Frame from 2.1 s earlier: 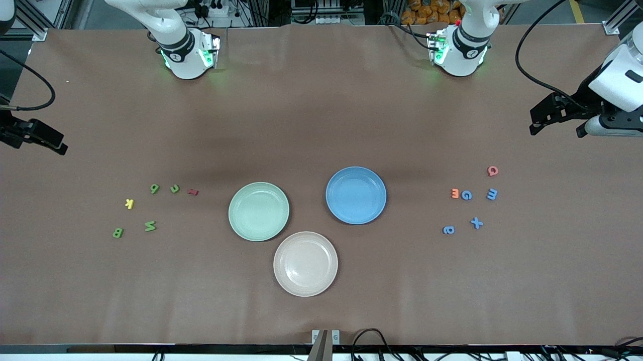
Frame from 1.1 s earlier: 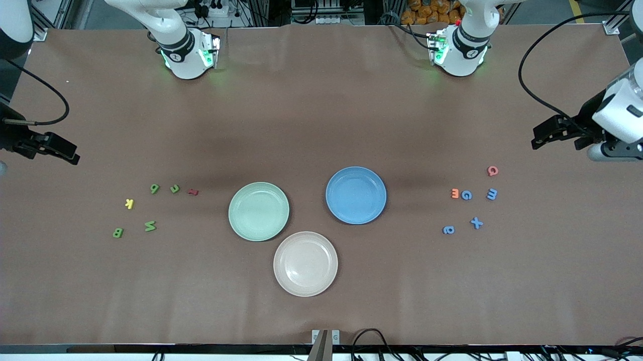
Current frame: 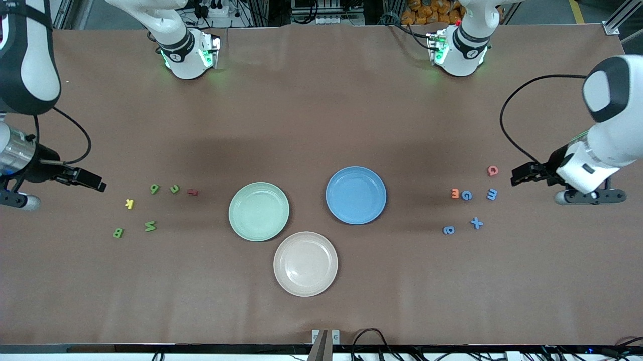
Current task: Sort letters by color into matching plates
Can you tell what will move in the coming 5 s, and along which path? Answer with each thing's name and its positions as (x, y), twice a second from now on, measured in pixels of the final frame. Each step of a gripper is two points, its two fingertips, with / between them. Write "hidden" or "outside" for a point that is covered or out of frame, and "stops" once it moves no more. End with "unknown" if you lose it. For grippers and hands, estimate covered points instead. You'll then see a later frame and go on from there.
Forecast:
robot's left gripper: (513, 183)/(546, 182) (495, 197)/(524, 197) (482, 214)/(509, 210) (478, 225)/(500, 211) (468, 233)/(487, 216) (475, 237)/(492, 219) (470, 233)/(487, 215) (469, 232)/(486, 215) (471, 228)/(478, 221) (472, 226)/(477, 221) (451, 224)/(457, 219)
robot's right gripper: (73, 182)/(104, 188) (85, 195)/(110, 207) (105, 203)/(120, 224) (117, 210)/(120, 237) (119, 214)/(117, 242) (140, 223)/(135, 250) (141, 223)/(136, 250) (146, 219)/(141, 244) (150, 218)/(145, 243) (151, 218)/(147, 243) (151, 218)/(148, 239)

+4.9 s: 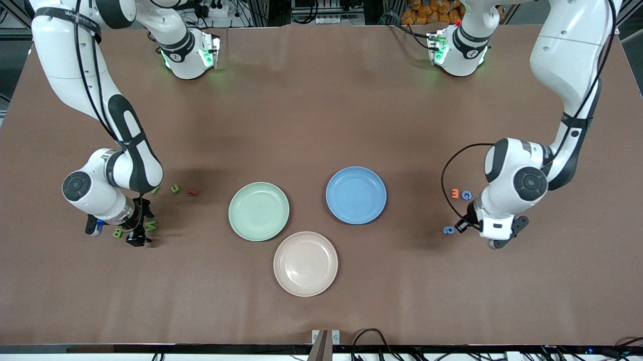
robot's left gripper: (459, 226)/(464, 221) (405, 208)/(411, 203) (366, 191)/(372, 186) (360, 196)/(376, 188) (364, 203)/(388, 191) (391, 216)/(416, 206) (421, 225)/(448, 219) (430, 224)/(457, 223) (434, 230)/(461, 227) (442, 231)/(468, 228) (439, 232)/(465, 228)
robot's right gripper: (152, 218)/(148, 240) (150, 219)/(148, 236) (150, 220)/(148, 234) (149, 223)/(148, 232) (149, 223)/(149, 232) (149, 222)/(152, 231) (150, 218)/(155, 225) (154, 220)/(160, 226) (170, 224)/(177, 229) (198, 222)/(206, 226) (233, 210)/(242, 213)

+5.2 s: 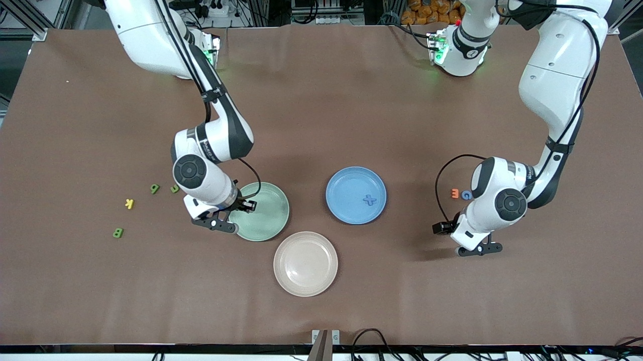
robot's left gripper: (438, 232)/(463, 228) (434, 231)/(459, 227) (434, 232)/(459, 227) (439, 233)/(455, 230) (442, 233)/(453, 231) (436, 230)/(447, 227) (409, 220)/(419, 216) (381, 207)/(392, 203) (367, 199)/(378, 195) (366, 198)/(391, 190) (394, 204)/(421, 198)
robot's right gripper: (239, 207)/(248, 210) (236, 205)/(255, 209) (215, 209)/(240, 216) (177, 223)/(205, 222) (157, 232)/(184, 220) (153, 226)/(178, 211) (161, 206)/(184, 191) (164, 201)/(185, 185) (161, 199)/(182, 183) stops

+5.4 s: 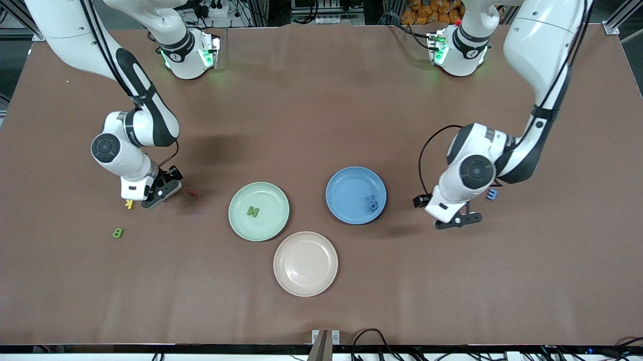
robot's left gripper: (421, 205)/(448, 199) (451, 204)/(477, 198) (467, 201)/(490, 192) (466, 200)/(487, 189) (459, 198)/(480, 187) (459, 199)/(480, 187) (464, 199)/(485, 188) (461, 200)/(482, 188) (445, 199)/(465, 187) (455, 206)/(475, 192) (457, 207)/(477, 193)
robot's right gripper: (164, 196)/(179, 185) (168, 194)/(177, 188) (170, 194)/(176, 189) (160, 199)/(167, 194) (153, 198)/(161, 195) (161, 200)/(169, 198) (180, 203)/(188, 202) (202, 202)/(210, 202) (226, 205)/(234, 205) (244, 207)/(251, 208) (233, 207)/(256, 209)

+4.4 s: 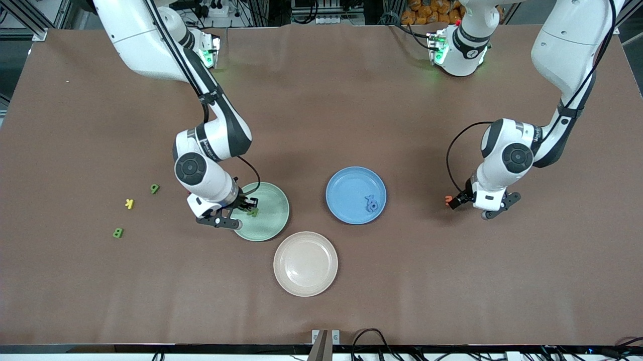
robot's left gripper: (454, 205)/(473, 192) (457, 207)/(477, 193) (462, 207)/(482, 192) (473, 207)/(492, 192) (463, 205)/(483, 191) (462, 204)/(481, 190) (468, 203)/(477, 196) (469, 203)/(477, 198) (460, 204)/(468, 199) (432, 199)/(441, 194) (398, 189)/(406, 184)
robot's right gripper: (243, 207)/(250, 208) (235, 207)/(256, 210) (211, 212)/(237, 212) (171, 215)/(198, 216) (140, 214)/(165, 219) (122, 205)/(145, 214) (126, 189)/(144, 201) (137, 187)/(150, 204) (147, 184)/(157, 204) (149, 181)/(159, 200) (153, 183)/(160, 196)

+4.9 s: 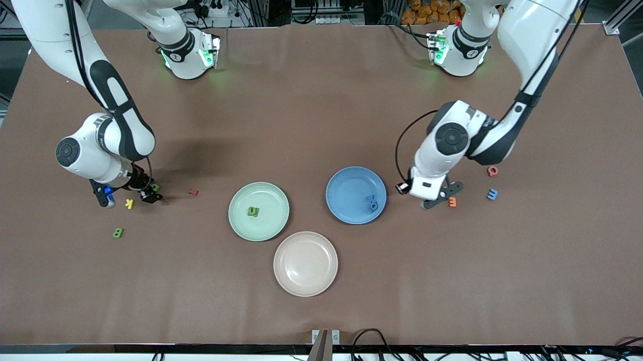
green letter P: (154, 189) (154, 189) (154, 189) hidden hidden (168, 202) (188, 202) (211, 206) (235, 210) hidden (244, 224)
robot's left gripper: (406, 192)/(414, 186) (372, 184)/(381, 179) (349, 181)/(358, 177) (345, 185)/(363, 176) (360, 192)/(385, 185) (395, 197)/(422, 194) (437, 198)/(465, 198) (459, 195)/(487, 199) (473, 192)/(500, 199) (477, 190)/(504, 199) (492, 187)/(517, 200)
robot's right gripper: (152, 182)/(160, 197) (154, 186)/(159, 194) (155, 187)/(158, 193) (150, 187)/(156, 190) (143, 198)/(151, 199) (163, 204)/(171, 203) (182, 203)/(190, 202) (205, 208)/(213, 206) (230, 210)/(238, 209) (241, 211)/(250, 211) (232, 212)/(254, 211)

